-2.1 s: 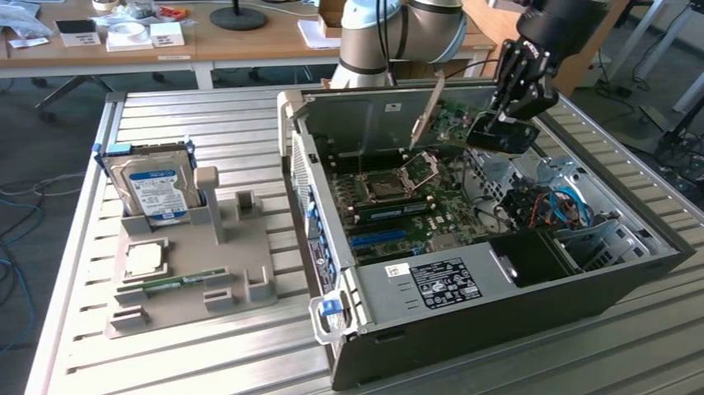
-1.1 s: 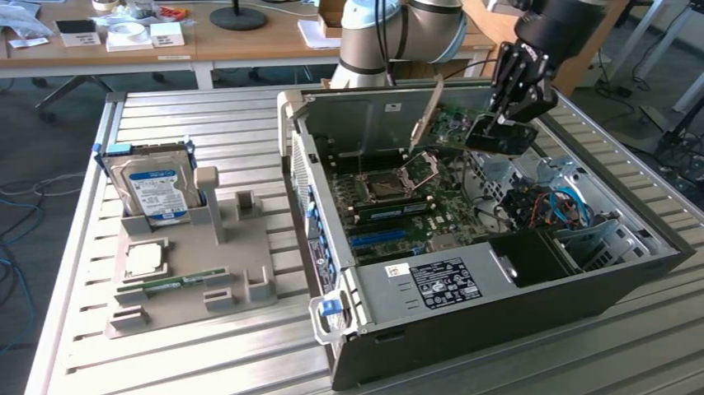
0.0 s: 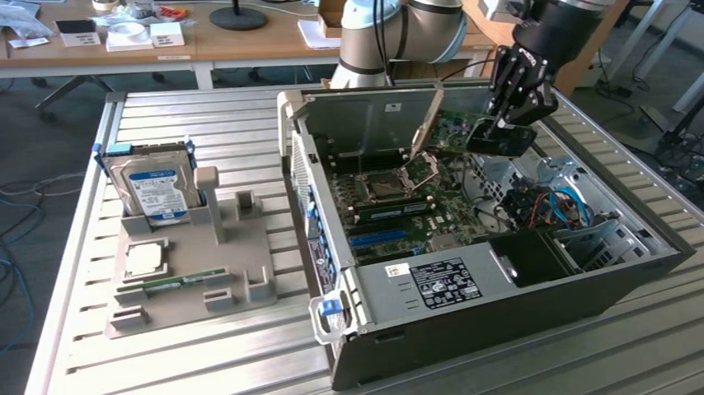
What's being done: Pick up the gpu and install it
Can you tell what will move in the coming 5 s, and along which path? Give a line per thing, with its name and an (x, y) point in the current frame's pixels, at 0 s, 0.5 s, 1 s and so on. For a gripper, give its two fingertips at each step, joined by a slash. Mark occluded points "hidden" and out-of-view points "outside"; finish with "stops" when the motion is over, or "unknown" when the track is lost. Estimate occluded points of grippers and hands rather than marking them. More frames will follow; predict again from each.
green graphics card with black cooler: (475, 129) (475, 130) (476, 132) (476, 134) (476, 136) (476, 136) (476, 137) (470, 139) (462, 141) (459, 142) (455, 143)
gripper: (490, 128)/(494, 136) (491, 128)/(494, 136) (493, 129)/(497, 137) (493, 129)/(498, 137) (492, 130)/(497, 138) (493, 130)/(498, 138) (493, 130)/(498, 139) (487, 132)/(493, 140) (478, 134)/(484, 142) (470, 135)/(475, 144) (468, 135)/(473, 144)

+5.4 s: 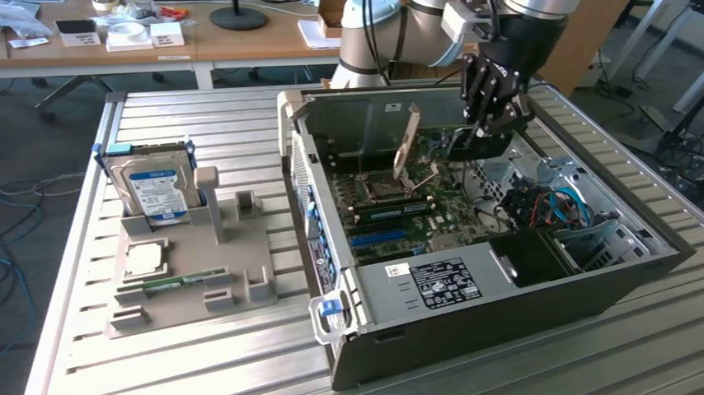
green graphics card with black cooler: (452, 144) (448, 145) (443, 147) (439, 149) (437, 151) (436, 152) (436, 152) (435, 154) (432, 158) stops
gripper: (468, 136)/(473, 144) (465, 138)/(470, 147) (460, 139)/(465, 148) (456, 141)/(461, 149) (452, 143)/(457, 151) (452, 143)/(457, 151) (451, 145)/(456, 154) (451, 145)/(456, 154) (449, 149)/(454, 158) stops

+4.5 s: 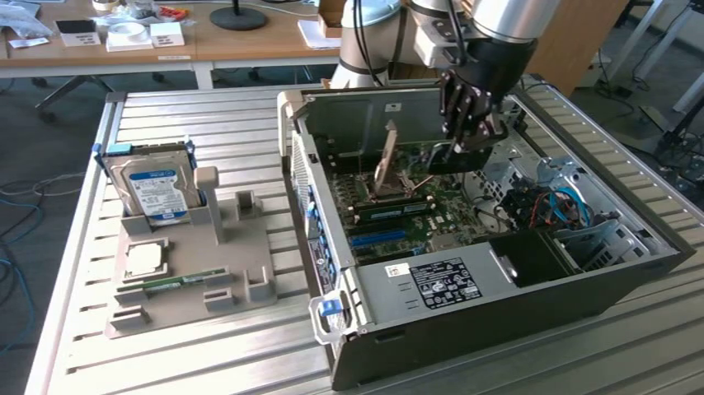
green graphics card with black cooler: (431, 159) (428, 161) (426, 163) (426, 165) (425, 166) (425, 168) (424, 170) (424, 172) (423, 174) stops
gripper: (448, 151)/(452, 159) (444, 152)/(449, 160) (442, 154)/(447, 162) (441, 156)/(446, 165) (441, 156)/(446, 165) (441, 157)/(446, 166) (441, 158)/(446, 167) (440, 163)/(444, 171) (439, 165)/(443, 174) (436, 168)/(440, 177) (434, 171)/(439, 180)

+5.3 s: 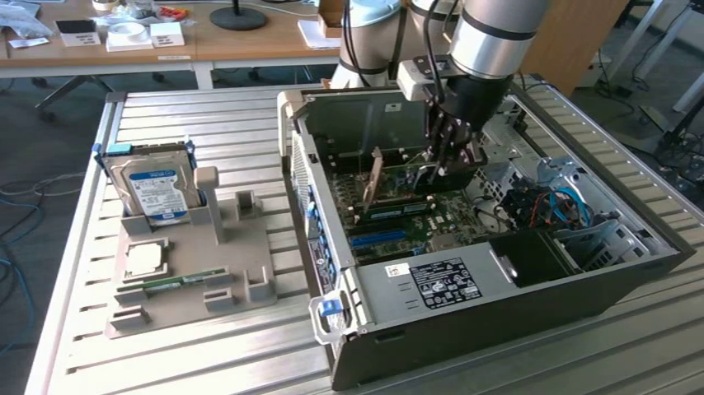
green graphics card with black cooler: (419, 180) (418, 181) (417, 183) (416, 184) (415, 185) (414, 186) (413, 187) stops
gripper: (433, 172)/(438, 181) (431, 174)/(436, 182) (430, 175)/(435, 184) (430, 175)/(434, 184) (430, 177)/(435, 185) (427, 178)/(432, 187) (426, 180)/(431, 188) (426, 181)/(430, 190) stops

